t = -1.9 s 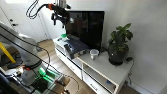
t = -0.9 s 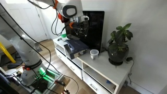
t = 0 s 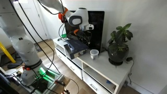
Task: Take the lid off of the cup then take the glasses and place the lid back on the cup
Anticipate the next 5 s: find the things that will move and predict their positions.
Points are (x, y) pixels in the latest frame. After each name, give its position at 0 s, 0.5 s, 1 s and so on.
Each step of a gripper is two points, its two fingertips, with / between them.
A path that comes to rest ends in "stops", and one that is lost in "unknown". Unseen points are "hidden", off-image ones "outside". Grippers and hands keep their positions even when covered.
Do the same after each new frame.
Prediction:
clear plastic lid: (94, 52) (94, 52) (94, 52) (94, 52) (94, 52) (94, 52) (94, 52) (94, 51) (95, 53) (96, 57) (98, 61)
gripper: (89, 45)/(84, 42) (94, 52)/(90, 48) (97, 55)/(93, 51) (97, 55)/(94, 52) (97, 56)/(95, 52) (96, 55)/(95, 54) (96, 55)/(96, 54) (96, 53)/(96, 53) (96, 51)/(96, 51) (99, 51)/(98, 51) (101, 63)/(101, 62)

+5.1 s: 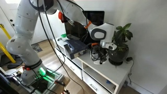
clear plastic lid: (98, 62) (99, 66) (100, 67) stops
gripper: (101, 64)/(101, 64) (101, 68)/(101, 67) (103, 69)/(102, 68) (105, 65)/(103, 61) (103, 57)/(100, 53) (98, 54)/(94, 50) (97, 52)/(92, 50) (96, 52)/(91, 50) (96, 53)/(91, 51) (94, 52)/(92, 52) (95, 53)/(92, 52)

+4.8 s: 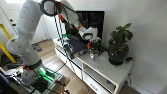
dark sunglasses: (94, 55) (94, 55) (94, 55) (93, 55) (93, 55) (94, 55) (93, 55) (93, 55) (93, 54) (92, 53) (94, 50)
gripper: (94, 53)/(91, 52) (96, 53)/(92, 52) (96, 53)/(92, 52) (95, 52)/(92, 52) (95, 52)/(92, 52) (94, 52)/(93, 52) (94, 52)/(94, 52) (94, 52)/(94, 52) (94, 51)/(94, 51) (94, 48)/(93, 48) (95, 44)/(95, 44)

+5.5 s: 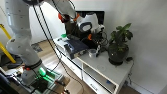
dark sunglasses: (98, 50) (100, 58) (100, 66) (105, 69) (109, 70) stops
gripper: (100, 44)/(100, 44) (102, 53)/(101, 53) (101, 61)/(101, 61) (107, 64)/(107, 64) (110, 65)/(110, 65) (112, 65)/(109, 65) (112, 64)/(106, 64) (107, 67)/(102, 64) (103, 70)/(99, 65) (102, 72)/(98, 67) (100, 72)/(98, 69)

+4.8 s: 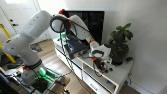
clear plastic lid: (101, 68) (100, 68) (99, 68) (99, 68) (98, 66) (96, 59) (94, 53) (93, 52) (93, 51) stops
gripper: (100, 72)/(98, 68) (99, 72)/(99, 71) (100, 73)/(99, 71) (100, 73)/(100, 72) (101, 69)/(100, 69) (100, 61)/(99, 60) (98, 54)/(97, 54) (95, 52)/(95, 52) stops

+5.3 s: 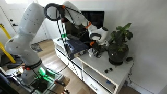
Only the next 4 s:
gripper: (95, 53)/(95, 53) (95, 53)/(95, 53) (95, 53)/(95, 53) (95, 54)/(95, 53) (96, 54)/(95, 53) (98, 53)/(95, 50) (100, 45)/(95, 41) (99, 38)/(93, 35) (99, 38)/(93, 35)

